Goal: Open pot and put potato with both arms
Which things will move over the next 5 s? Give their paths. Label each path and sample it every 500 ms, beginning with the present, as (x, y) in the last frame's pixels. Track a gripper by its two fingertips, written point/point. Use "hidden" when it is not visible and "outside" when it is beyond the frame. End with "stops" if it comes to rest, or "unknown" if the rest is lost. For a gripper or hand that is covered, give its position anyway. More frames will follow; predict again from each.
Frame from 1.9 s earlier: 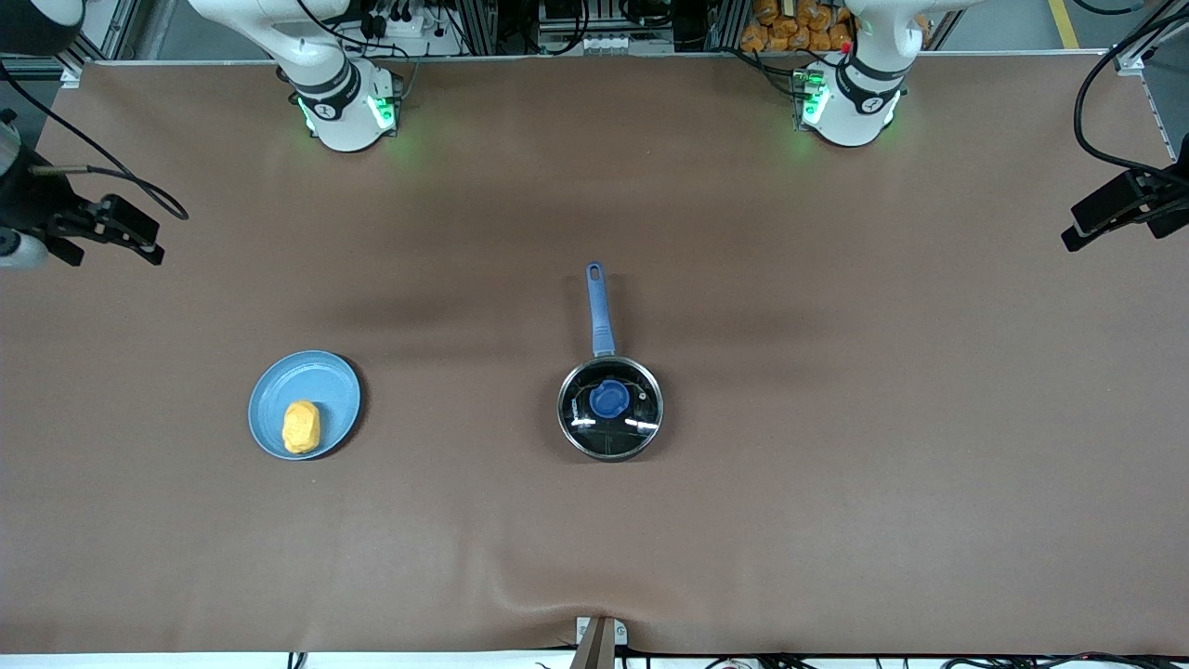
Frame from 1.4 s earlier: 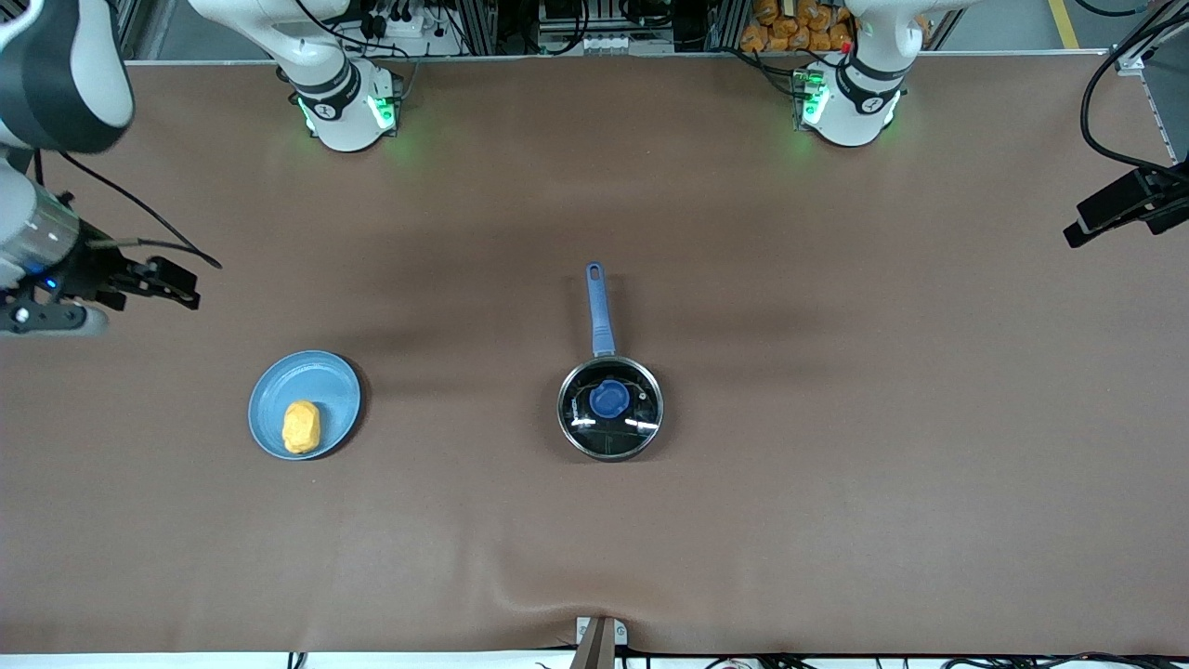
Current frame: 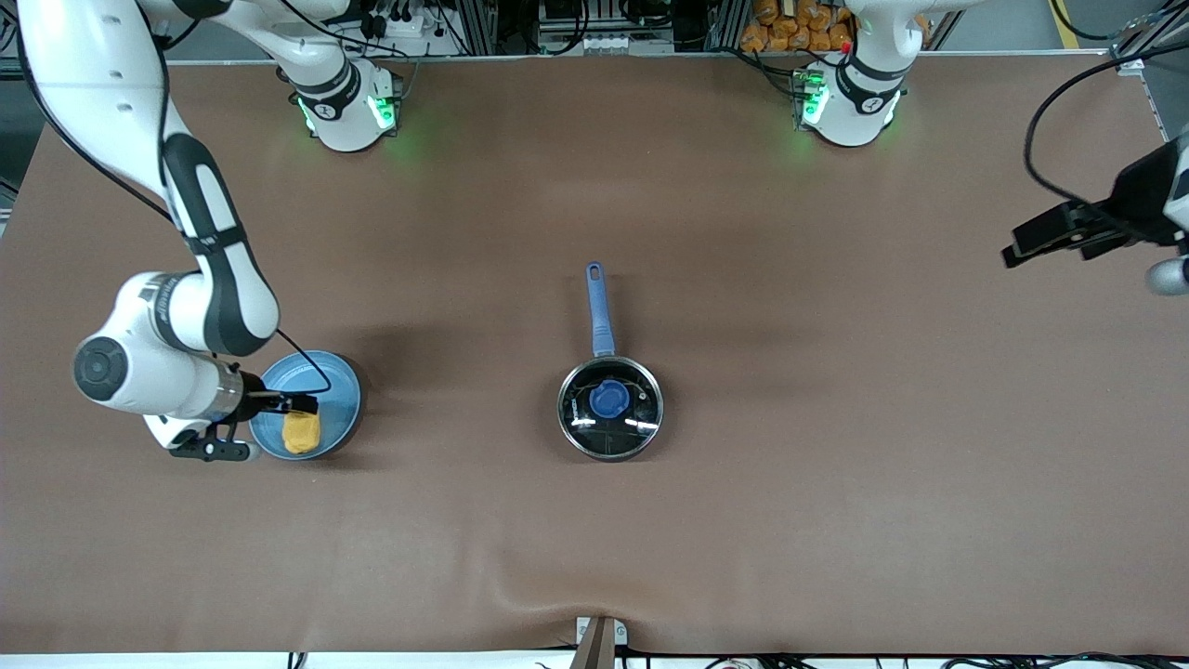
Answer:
yellow potato: (301, 427) (301, 427) (301, 427) (307, 427) (317, 426) (355, 414) (385, 409) (404, 408) (423, 407) (439, 407) (495, 398)
glass lid with blue knob: (609, 407) (609, 407) (609, 407) (609, 407) (609, 407) (609, 407) (609, 407) (609, 407) (609, 407) (608, 407) (667, 385)
robot's left gripper: (1007, 262)/(1078, 253) (883, 295)/(950, 282) (761, 330)/(822, 310) (653, 356)/(710, 337) (612, 375)/(668, 364) (590, 387)/(645, 382) (583, 403)/(637, 399) (580, 409)/(633, 405) (586, 413)/(626, 408) (587, 416)/(619, 411) (637, 409)/(663, 402)
robot's right gripper: (265, 405)/(312, 408) (279, 424)/(325, 427) (290, 428)/(319, 430) (289, 431)/(319, 432) (305, 424)/(336, 424) (344, 413)/(375, 416) (376, 407)/(408, 409) (400, 404)/(433, 404) (410, 405)/(444, 405) (426, 405)/(460, 406) (463, 395)/(497, 397)

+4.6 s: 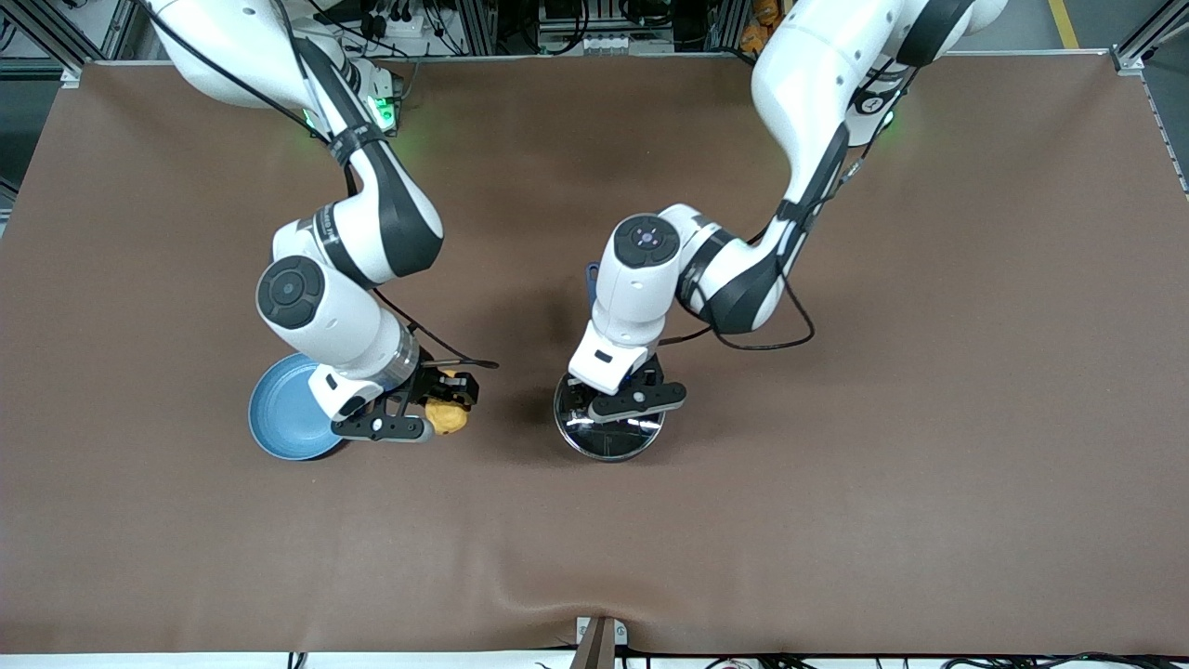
yellow potato: (446, 407) (514, 395) (557, 394) (584, 399) (612, 405) (621, 408) stops
glass lid with blue knob: (607, 407) (690, 376) (754, 370) (805, 379) (856, 389) (868, 398) (861, 408) (853, 417) stops
robot's left gripper: (587, 416)/(620, 410) (667, 399)/(694, 392) (777, 353)/(804, 349) (879, 354)/(904, 353) (873, 393)/(897, 391) (856, 414)/(879, 412) (847, 426)/(869, 424) (837, 427)/(879, 424) (845, 428)/(893, 424) (906, 379)/(964, 375) (971, 301)/(1042, 296)
robot's right gripper: (433, 404)/(467, 405) (488, 388)/(523, 390) (562, 398)/(595, 397) (594, 407)/(625, 404) (603, 411)/(634, 406) (606, 412)/(636, 407) (605, 415)/(636, 409) (601, 421)/(639, 415) (573, 403)/(615, 398) (472, 400)/(521, 398) (328, 383)/(391, 388)

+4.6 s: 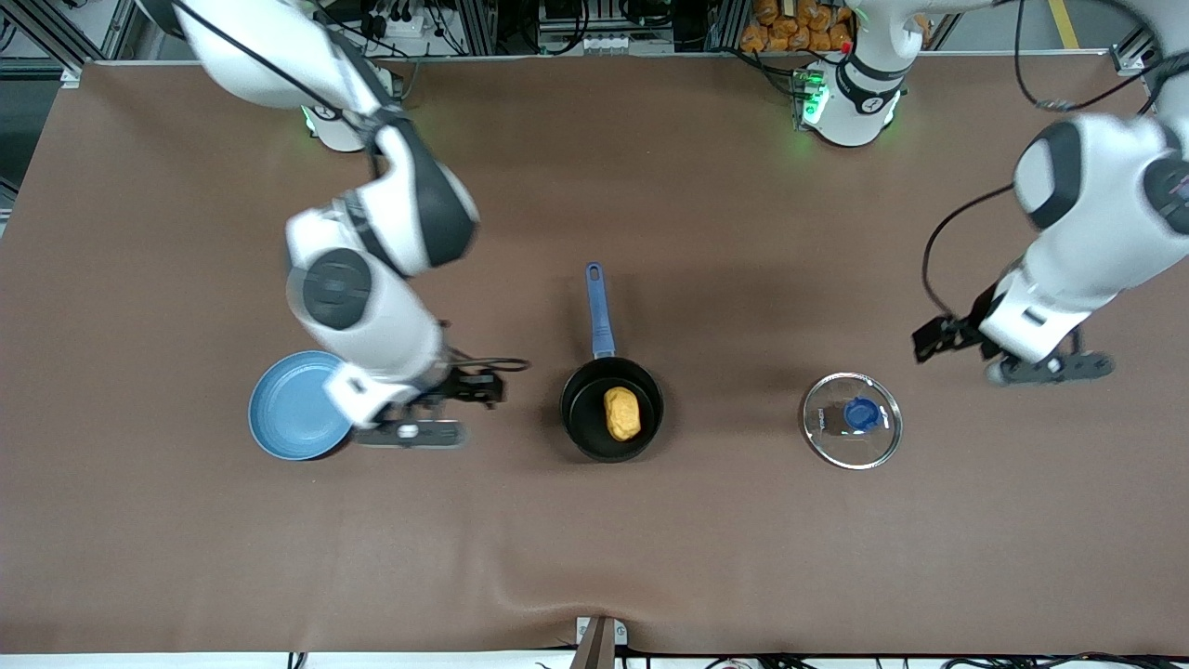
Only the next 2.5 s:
robot's left gripper: (922, 356)/(983, 351) (988, 289)/(1062, 284) (1002, 290)/(1077, 283) (1032, 289)/(1106, 279) stops
robot's right gripper: (427, 402)/(484, 403) (298, 370)/(361, 376) (188, 327)/(255, 331) (123, 278)/(193, 279) (111, 267)/(184, 269) (112, 266)/(185, 268)

